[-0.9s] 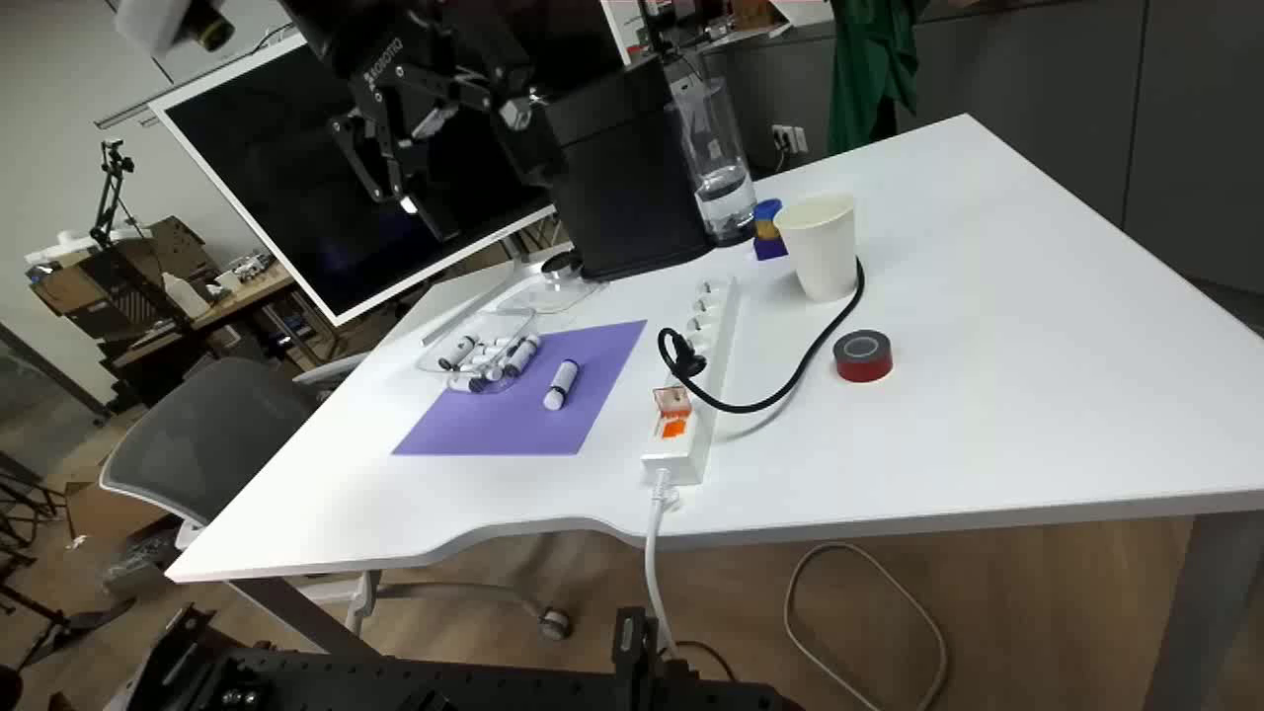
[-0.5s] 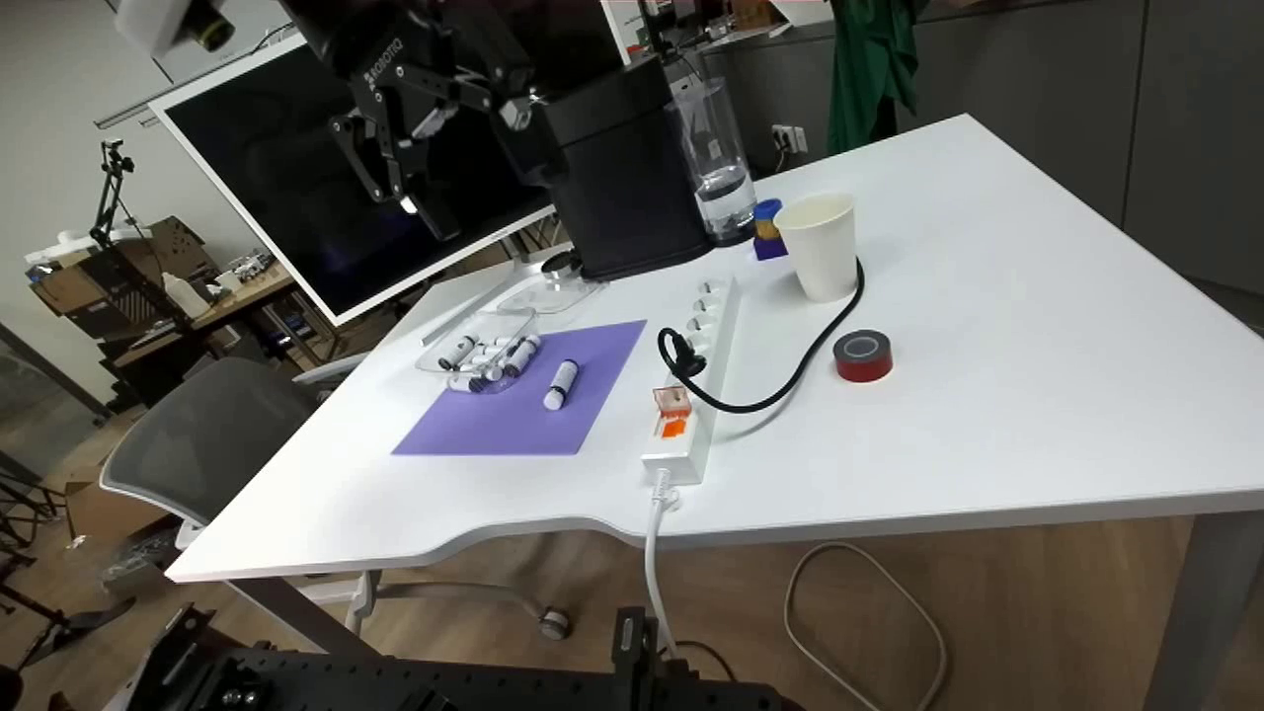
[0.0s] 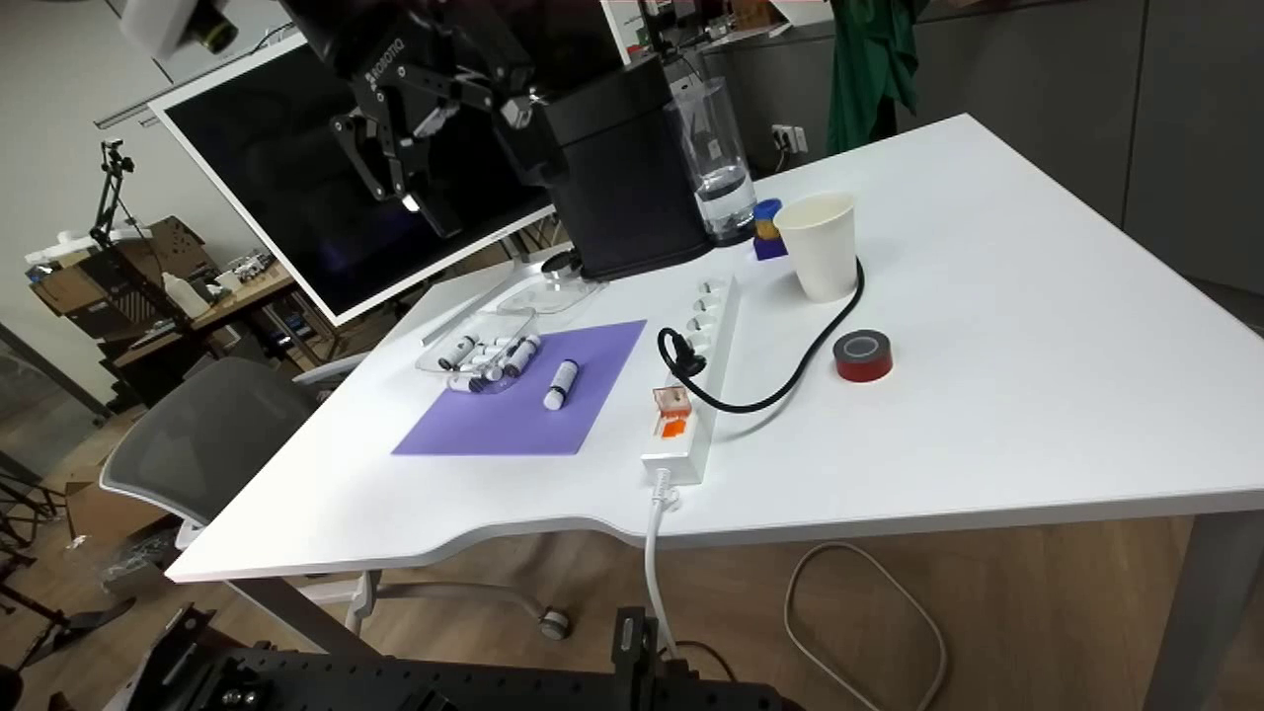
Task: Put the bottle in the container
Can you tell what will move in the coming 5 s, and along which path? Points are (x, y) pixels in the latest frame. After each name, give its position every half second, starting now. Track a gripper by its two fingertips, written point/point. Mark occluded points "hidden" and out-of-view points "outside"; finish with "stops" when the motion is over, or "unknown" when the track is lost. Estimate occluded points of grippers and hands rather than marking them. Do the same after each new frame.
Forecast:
small white bottle with dark band: (561, 383) (561, 383) (561, 383) (561, 383) (561, 383) (561, 383) (564, 373) (536, 330) (502, 324) (480, 337) (474, 346)
black two-finger gripper: (448, 233)/(553, 178) (467, 253)/(553, 196) (482, 331)/(553, 299) (493, 368)/(560, 342) (504, 388)/(571, 364) (535, 400)/(578, 384) (548, 385)/(573, 377) (521, 342)/(543, 334) (487, 335)/(508, 327) (463, 348)/(487, 338) (454, 357)/(484, 346)

